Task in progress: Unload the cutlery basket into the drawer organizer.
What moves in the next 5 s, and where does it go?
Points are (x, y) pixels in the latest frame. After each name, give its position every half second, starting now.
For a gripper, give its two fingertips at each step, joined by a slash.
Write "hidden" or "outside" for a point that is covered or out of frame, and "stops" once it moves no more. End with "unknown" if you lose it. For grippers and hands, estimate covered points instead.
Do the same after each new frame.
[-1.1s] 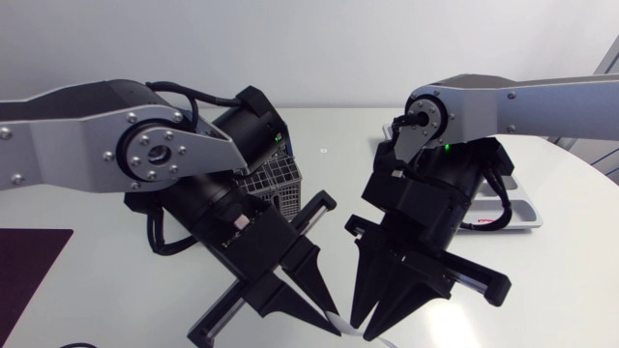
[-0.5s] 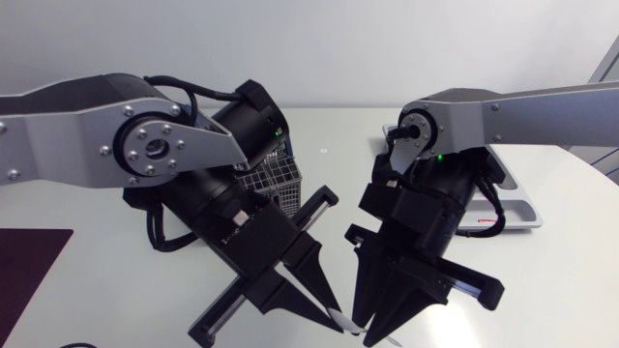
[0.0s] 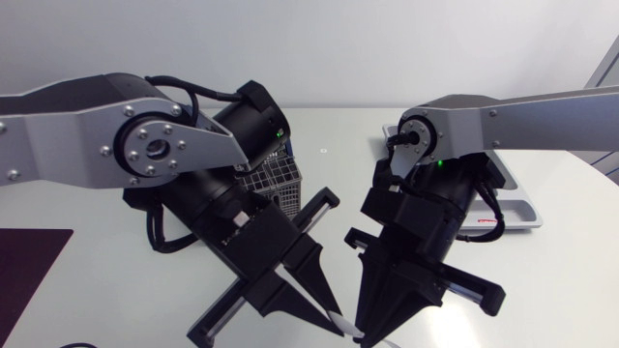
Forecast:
white plastic spoon: (363, 332) (365, 339) (379, 281) (415, 240) (472, 210) (492, 212) (496, 212) (497, 212) (496, 214) (487, 212) (481, 213)
robot's left gripper: (339, 339)/(339, 340) (361, 297)/outside (337, 201)/(312, 263) (305, 168)/(304, 212) (259, 146)/(274, 176) (223, 127)/(242, 149) (223, 127)/(242, 149) (226, 128)/(246, 151) (226, 127)/(246, 150) (230, 125)/(250, 149) (233, 123)/(253, 148)
robot's right gripper: outside outside (375, 299)/(374, 299) (408, 240)/(408, 239) (467, 209)/(468, 209) (488, 215)/(488, 215) (485, 213)/(486, 212) (488, 217)/(497, 193) (488, 219)/(501, 187) (483, 214)/(497, 180) (484, 213)/(494, 184)

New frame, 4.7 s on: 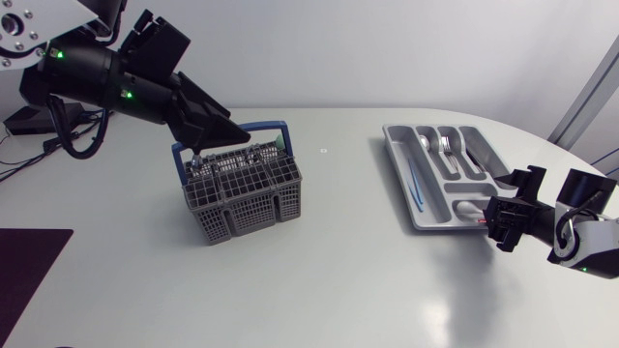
grey cutlery basket with blue handle: (241, 188) (241, 188) (241, 188) (242, 188) (243, 189) (248, 190) (254, 191) (259, 192) (260, 195) (266, 201) (273, 206)
robot's left gripper: (231, 124)/(250, 148) (233, 123)/(253, 149) (210, 115)/(232, 138) (148, 99)/(153, 102) (183, 179)/(183, 180) (201, 189)/(201, 189) (202, 190)/(202, 190) (210, 192)/(210, 192) (222, 203)/(222, 203) (263, 218)/(263, 218) (214, 176)/(215, 177)
robot's right gripper: (482, 214)/(495, 181) (484, 213)/(495, 184) (472, 189)/(491, 155) (390, 174)/(394, 166) (322, 202)/(322, 201) (286, 186)/(286, 186) (279, 175)/(279, 175) (305, 191)/(305, 191) (307, 191)/(307, 191) (322, 152)/(323, 151) (330, 193)/(335, 183)

